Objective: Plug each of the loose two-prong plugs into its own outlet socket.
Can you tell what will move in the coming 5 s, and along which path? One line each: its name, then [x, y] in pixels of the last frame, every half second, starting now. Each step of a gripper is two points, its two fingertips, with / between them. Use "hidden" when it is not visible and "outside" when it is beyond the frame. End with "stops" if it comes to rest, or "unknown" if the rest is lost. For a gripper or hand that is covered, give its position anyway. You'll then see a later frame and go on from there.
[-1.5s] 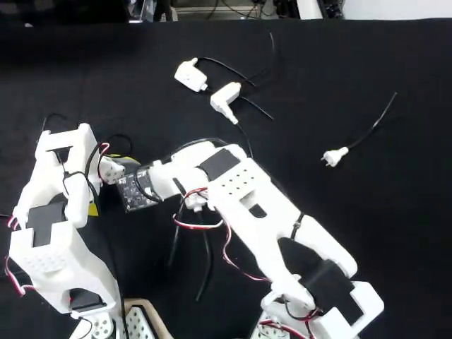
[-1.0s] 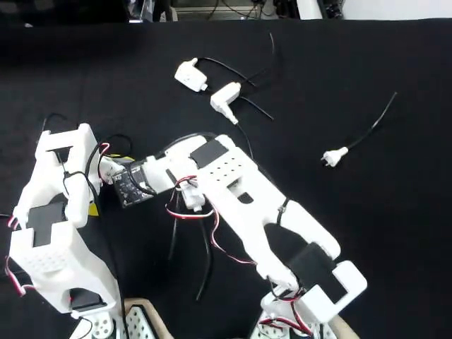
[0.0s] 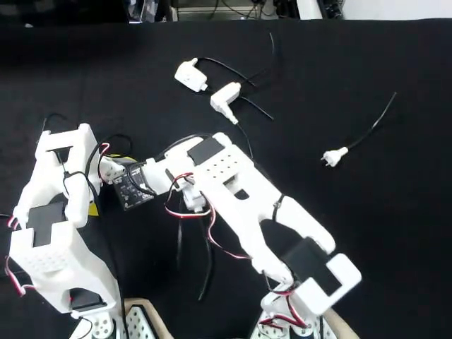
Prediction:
white two-prong plug with black cord: [189, 184] [192, 180] [194, 177] [196, 178] [203, 174] [204, 172] [202, 170] [200, 170] [198, 173] [197, 175] [196, 178]
white outlet socket with black cord: [194, 195] [197, 193] [200, 191] [203, 190] [207, 187] [206, 185] [205, 185] stops
right gripper: [191, 189]/[187, 179] [194, 185]/[190, 176] [196, 182]/[192, 172] [198, 183]/[194, 173] [203, 179]/[203, 169] [204, 177]/[205, 167] [201, 175]/[204, 165] [199, 175]/[201, 165] [198, 178]/[199, 168] [197, 180]/[197, 170] [197, 183]/[195, 173]

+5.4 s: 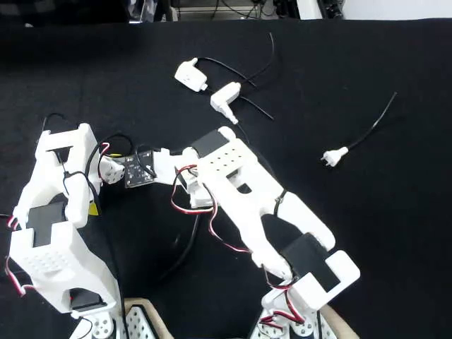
white two-prong plug with black cord: [197, 180] [195, 180] [189, 181] [169, 180] [157, 177] [170, 157] [196, 122] [197, 90] [195, 80] [203, 79] [285, 90]
left gripper: [98, 215]/[145, 167] [98, 215]/[145, 167] [98, 215]/[145, 167] [90, 217]/[132, 166] [77, 220]/[112, 165] [78, 220]/[112, 165] [97, 213]/[139, 165] [138, 196]/[194, 169] [166, 179]/[223, 172] [181, 165]/[232, 172] [200, 134]/[266, 145]
right gripper: [198, 185]/[196, 175] [197, 185]/[194, 176] [190, 186]/[187, 176] [171, 185]/[167, 175] [158, 182]/[155, 172] [170, 161]/[168, 152] [194, 126]/[195, 116] [192, 93]/[198, 83] [186, 76]/[194, 68] [190, 65]/[200, 61] [275, 71]/[287, 69]

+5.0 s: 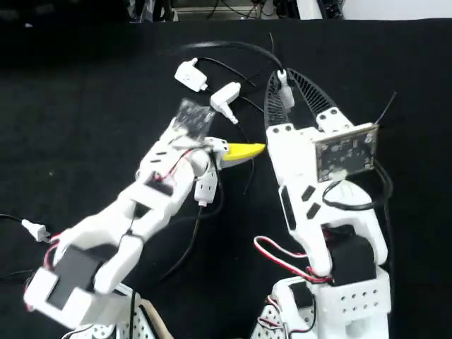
white two-prong plug with black cord: [285, 90] [234, 79] [221, 101] [217, 122] [220, 134] [221, 136] [207, 142] [189, 150] [200, 140] [211, 134] [204, 162]
left gripper: [200, 134]/[266, 145] [188, 123]/[244, 169] [167, 117]/[227, 165] [154, 113]/[214, 156] [141, 107]/[210, 140] [138, 105]/[208, 136] [145, 108]/[211, 146] [154, 112]/[214, 157] [155, 119]/[215, 159] [144, 131]/[205, 162] [102, 156]/[165, 176]
right gripper: [275, 71]/[287, 69] [226, 69]/[237, 66] [214, 95]/[225, 92] [210, 117]/[220, 114] [212, 128]/[222, 123] [212, 130]/[222, 124] [201, 141]/[210, 134] [186, 155]/[196, 148] [197, 145]/[207, 139] [208, 139]/[217, 132] [202, 166]/[206, 156]

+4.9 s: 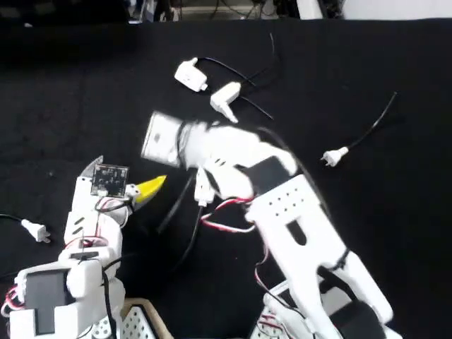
white two-prong plug with black cord: [203, 158] [206, 177] [206, 176] [208, 175] [208, 176] [208, 176] [208, 175] [207, 177] [206, 180] [206, 180] [203, 183]
white outlet socket with black cord: [206, 186] [206, 186] [206, 188] [207, 188] [207, 188] [207, 186] [207, 184] [205, 189] [201, 200] stops
right gripper: [201, 162]/[206, 153] [206, 182]/[207, 172] [206, 181]/[207, 171] [207, 180]/[208, 170] [208, 181]/[209, 171] [208, 180]/[209, 171] [208, 180]/[210, 170] [207, 182]/[209, 172] [205, 184]/[208, 175] [204, 184]/[208, 175] [201, 187]/[206, 178]

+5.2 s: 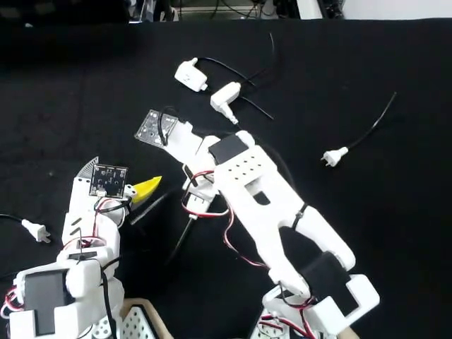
white two-prong plug with black cord: [202, 186] [201, 190] [202, 193] [203, 196] [203, 201] [204, 200] [204, 200] [199, 200] [193, 202] [191, 200] [200, 199]
white outlet socket with black cord: [201, 201] [201, 202] [201, 202] [201, 203] [201, 207] [200, 209] [198, 210] [197, 210] [197, 210] [196, 217] [197, 219]
right gripper: [199, 190]/[205, 182] [198, 194]/[204, 186] [199, 197]/[205, 189] [200, 201]/[206, 192] [200, 206]/[206, 197] [201, 205]/[207, 196] [201, 204]/[207, 195] [196, 204]/[202, 196] [190, 206]/[195, 197] [188, 205]/[194, 196] [197, 203]/[203, 194]

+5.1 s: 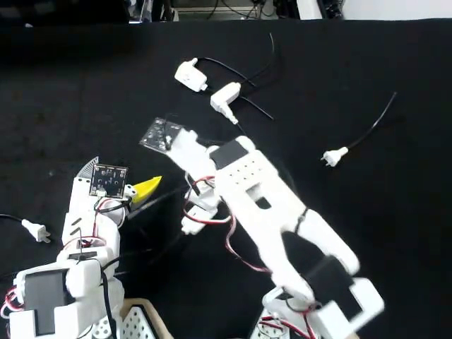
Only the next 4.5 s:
white two-prong plug with black cord: [203, 198] [207, 211] [207, 213] [206, 216] [206, 218] [206, 218] [206, 218] [206, 218] [209, 222] [211, 226]
white outlet socket with black cord: [198, 219] [201, 224] [202, 225] [202, 226] stops
right gripper: [200, 203]/[206, 194] [205, 216]/[210, 207] [203, 217]/[209, 209] [202, 220]/[209, 211] [202, 221]/[208, 213] [203, 222]/[209, 214] [203, 221]/[210, 214] [203, 222]/[210, 214] [206, 226]/[212, 218] [208, 230]/[214, 222]

